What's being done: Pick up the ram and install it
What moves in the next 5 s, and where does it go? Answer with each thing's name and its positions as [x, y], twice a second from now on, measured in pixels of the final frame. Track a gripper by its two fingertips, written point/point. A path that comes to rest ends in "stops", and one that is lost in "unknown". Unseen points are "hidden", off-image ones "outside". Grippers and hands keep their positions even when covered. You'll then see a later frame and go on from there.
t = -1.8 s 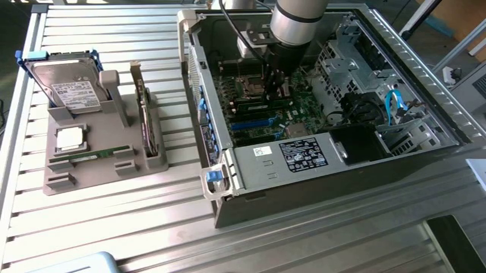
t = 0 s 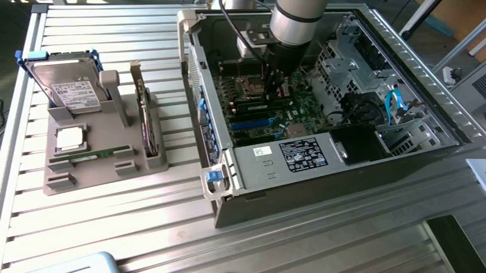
black robot gripper: [266, 104]/[264, 101] [266, 104]/[264, 101] [266, 104]/[264, 101] [266, 104]/[264, 101] [266, 104]/[264, 101] [262, 103]/[261, 100] [257, 103]/[256, 100] [251, 102]/[250, 99] [246, 102]/[246, 99] [245, 103]/[244, 100] [243, 104]/[242, 101]

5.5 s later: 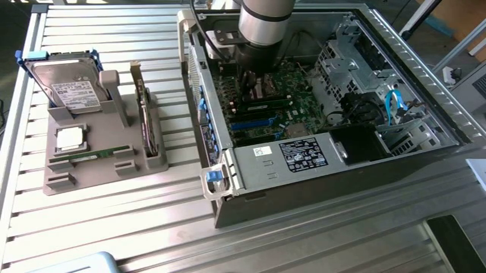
black robot gripper: [241, 105]/[240, 102] [241, 106]/[240, 103] [241, 106]/[240, 103] [241, 107]/[240, 104] [241, 107]/[240, 104] [241, 108]/[240, 104] [241, 106]/[240, 103] [241, 103]/[240, 100] [241, 100]/[240, 97] [241, 96]/[240, 93] [241, 92]/[241, 89]

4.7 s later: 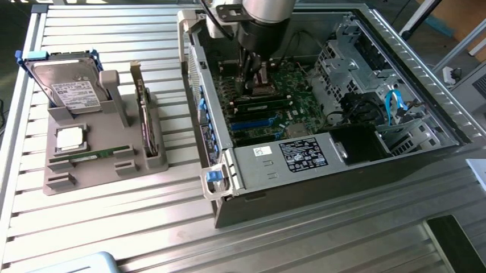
black robot gripper: [241, 95]/[240, 92] [243, 89]/[242, 86] [245, 84]/[244, 81] [245, 80]/[244, 77] [246, 79]/[246, 75] [248, 77]/[247, 74] [250, 76]/[249, 73] [257, 75]/[256, 72] [267, 74]/[267, 71] [275, 73]/[274, 70] [279, 73]/[278, 70]

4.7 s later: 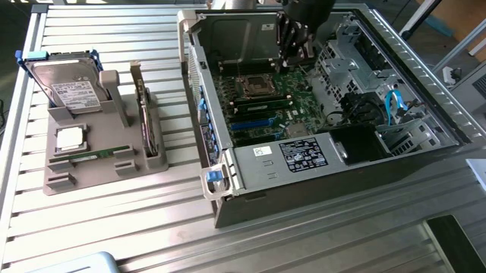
black robot gripper: [278, 73]/[277, 70] [280, 73]/[279, 70] [283, 73]/[281, 70] [285, 73]/[284, 70] stops

